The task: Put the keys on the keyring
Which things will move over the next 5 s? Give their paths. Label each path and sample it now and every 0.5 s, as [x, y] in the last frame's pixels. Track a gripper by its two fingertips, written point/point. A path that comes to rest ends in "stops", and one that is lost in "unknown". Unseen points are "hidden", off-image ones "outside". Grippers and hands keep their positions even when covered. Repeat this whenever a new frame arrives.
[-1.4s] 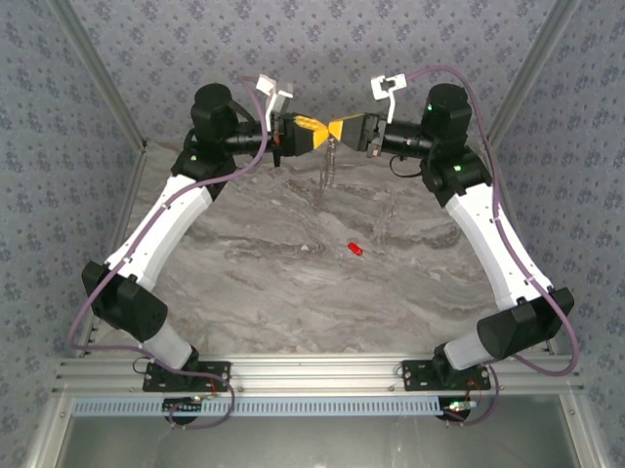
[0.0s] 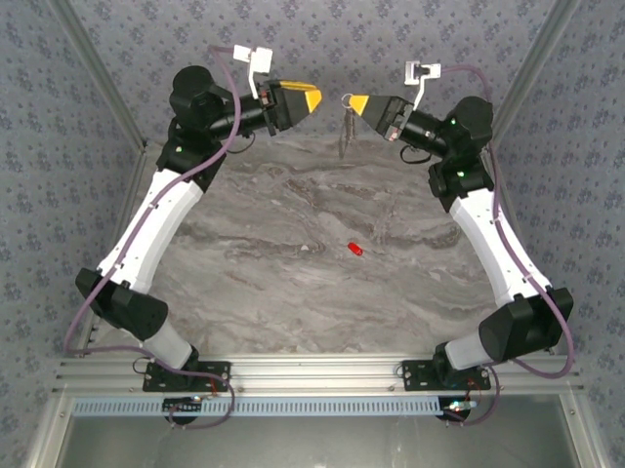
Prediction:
metal plate with keyrings: [347, 128] [343, 128] [339, 128] [340, 120] [336, 126] [333, 128] [331, 128] [332, 127] [336, 125] [336, 141] [330, 151]
robot's left gripper: [315, 90]/[319, 94] [333, 95]/[336, 96] [331, 92]/[334, 94] [325, 89]/[328, 90] [324, 81]/[326, 83] [324, 85]/[328, 88] [325, 88]/[328, 89] [330, 89]/[332, 91] [332, 90]/[332, 90] [334, 107]/[334, 107] [329, 115]/[329, 115]
robot's right gripper: [352, 100]/[352, 100] [347, 92]/[347, 92] [347, 91]/[347, 91] [342, 91]/[342, 91] [337, 93]/[337, 93] [338, 92]/[338, 93] [338, 92]/[338, 92] [338, 92]/[338, 92] [339, 91]/[339, 91] [372, 88]/[371, 90] [343, 111]/[346, 111]

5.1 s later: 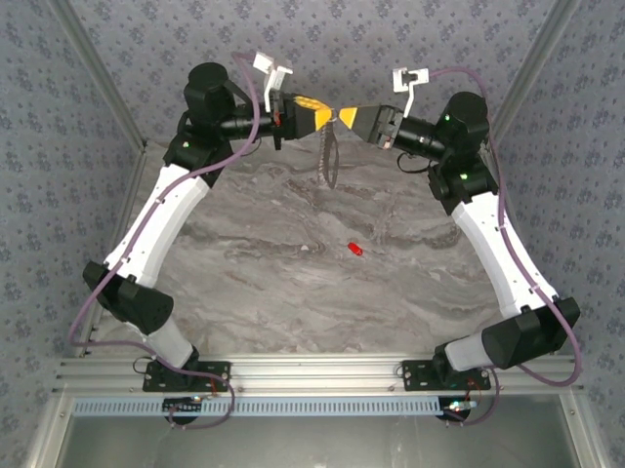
metal plate with keyrings: [329, 152] [329, 152] [329, 151] [338, 142] [346, 127] [342, 125] [339, 131] [339, 133] [340, 132] [341, 131] [335, 140]
robot's left gripper: [329, 113]/[329, 113] [330, 111]/[330, 111] [332, 111]/[332, 111] [326, 97]/[330, 105] [331, 91]/[333, 95] [332, 85]/[334, 89] [335, 87]/[337, 90] [338, 90]/[339, 92] [339, 92]/[339, 93] [340, 93]/[340, 93] [340, 98]/[340, 98]
robot's right gripper: [342, 113]/[345, 113] [339, 111]/[342, 110] [337, 110]/[337, 110] [350, 103]/[350, 103] [353, 88]/[353, 88] [349, 87]/[349, 87] stops

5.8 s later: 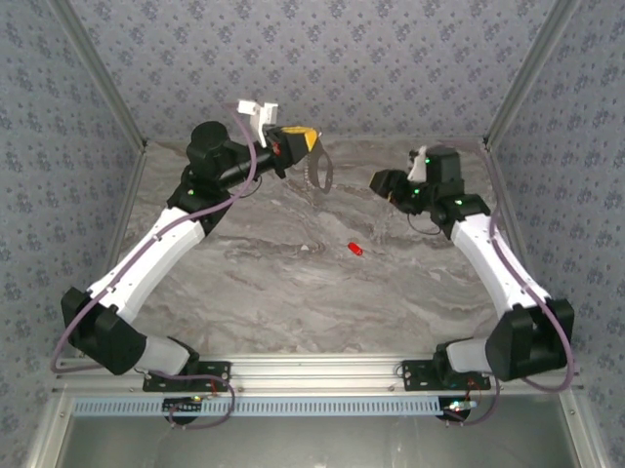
metal plate with keyrings: [319, 164] [305, 169] [298, 173] stops
robot's left gripper: [314, 133]/[314, 133] [301, 148]/[301, 148] [287, 143]/[287, 143] stops
robot's right gripper: [370, 183]/[382, 192] [349, 233]/[363, 236] [345, 237]/[356, 237] [349, 239]/[356, 239] [346, 240]/[353, 240] [348, 241]/[350, 241] [349, 238]/[350, 238] [346, 233]/[356, 234] [345, 241]/[356, 240] stops

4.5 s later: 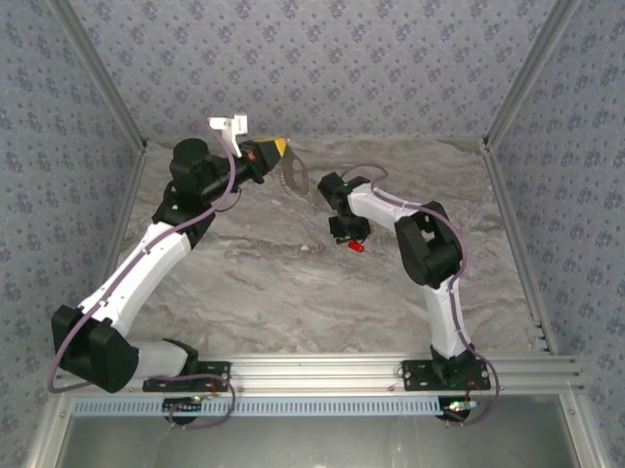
key with red tag: [353, 246] [351, 248] [355, 234] [350, 231] [344, 244] [350, 274] stops
robot's right gripper: [345, 241]/[355, 239] [350, 240]/[352, 239] [354, 229]/[355, 229] [357, 193]/[357, 193] [342, 239]/[342, 239] [346, 265]/[347, 265] [348, 259]/[356, 259] [347, 263]/[355, 262] [352, 267]/[359, 268] [350, 268]/[355, 268] [351, 268]/[353, 268]

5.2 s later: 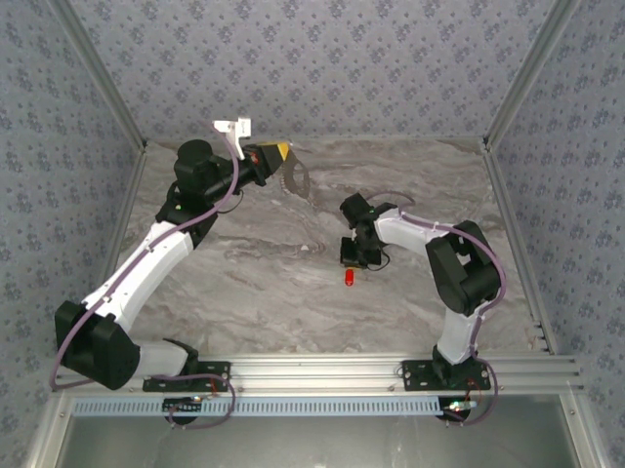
metal plate with keyrings: [295, 174] [295, 171] [306, 168] [324, 169] [323, 171] [325, 174] [330, 176] [331, 176] [327, 173] [330, 175] [334, 179]
key with red tag: [350, 274] [357, 247] [367, 192] [365, 159] [352, 151] [336, 155] stops
robot's left gripper: [285, 146]/[285, 146] [285, 146]/[285, 146] [297, 135]/[297, 135] [317, 138]/[317, 138] [322, 142]/[322, 142] [324, 143]/[324, 143] stops
robot's right gripper: [351, 266]/[352, 266] [357, 250]/[358, 250] [369, 179]/[370, 179] [367, 143]/[367, 143] [350, 138]/[351, 138] [333, 145]/[334, 145] [331, 144]/[332, 144] [331, 141]/[332, 141] [331, 144]/[332, 144] [341, 142]/[342, 142] [339, 139]/[339, 139]

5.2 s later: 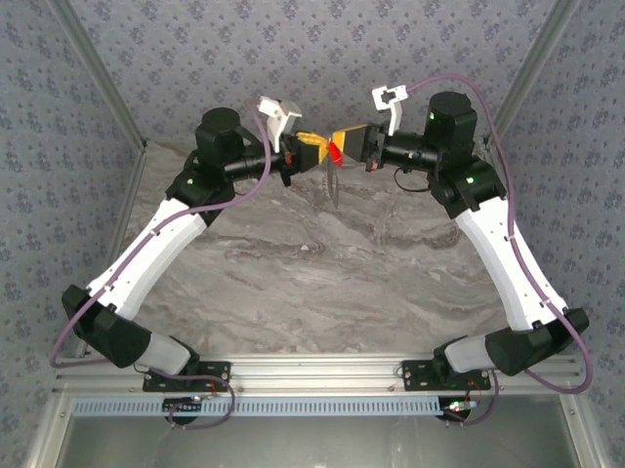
key with red tag: [335, 151] [337, 153] [338, 153] [338, 154] [339, 154] [343, 152] [347, 149] [348, 148] [343, 149] stops
robot's right gripper: [335, 137]/[335, 137] [335, 139]/[336, 138] [350, 144]/[350, 144] [339, 141]/[340, 141] [335, 143]/[336, 142] [337, 141]/[337, 141] [351, 135]/[351, 135] [347, 136]/[347, 136] [342, 137]/[342, 137] [338, 137]/[339, 136] [338, 141]/[339, 140]

